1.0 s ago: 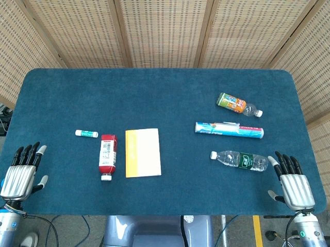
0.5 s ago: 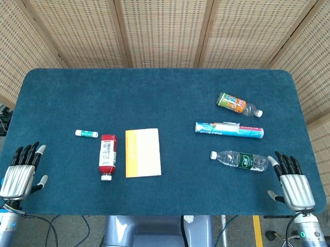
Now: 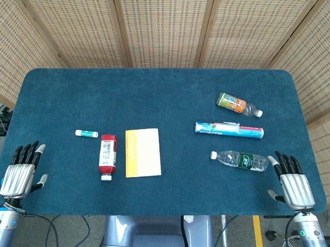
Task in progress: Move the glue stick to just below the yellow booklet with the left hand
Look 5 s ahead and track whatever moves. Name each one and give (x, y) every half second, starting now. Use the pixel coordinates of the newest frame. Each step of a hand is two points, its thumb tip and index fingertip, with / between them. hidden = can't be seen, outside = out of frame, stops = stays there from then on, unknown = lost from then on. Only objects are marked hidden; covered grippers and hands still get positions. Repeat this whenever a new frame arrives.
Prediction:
white and green glue stick: (87, 134) (87, 134) (87, 134) (87, 134) (87, 134) (87, 134) (87, 134) (88, 135) (88, 137) (81, 136) (79, 142)
left robot hand: (45, 175)/(44, 145) (44, 163)/(43, 135) (51, 147)/(51, 130) (61, 138)/(63, 124) (69, 139)/(71, 128) (76, 138)/(78, 127) (79, 140)/(81, 129) (81, 140)/(84, 131) (82, 142)/(84, 133) (75, 140)/(76, 132) (72, 147)/(73, 138)

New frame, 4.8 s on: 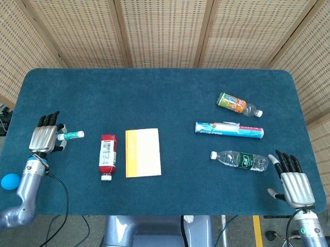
white and green glue stick: (71, 136) (91, 152) (112, 168) (124, 178) (132, 181) (137, 181) (138, 181) (138, 185) (139, 189) stops
left robot hand: (64, 141)/(65, 132) (85, 157)/(86, 147) (105, 172)/(103, 163) (116, 181)/(118, 172) (124, 185)/(126, 175) (129, 184)/(131, 175) (130, 185)/(133, 175) (132, 184)/(136, 169) (133, 183)/(139, 163) (128, 175)/(133, 152) (99, 169)/(101, 141)
right robot hand: (269, 189)/(269, 155) (269, 189)/(270, 155) (269, 189)/(271, 154) (271, 188)/(273, 154) (271, 188)/(274, 153) stops

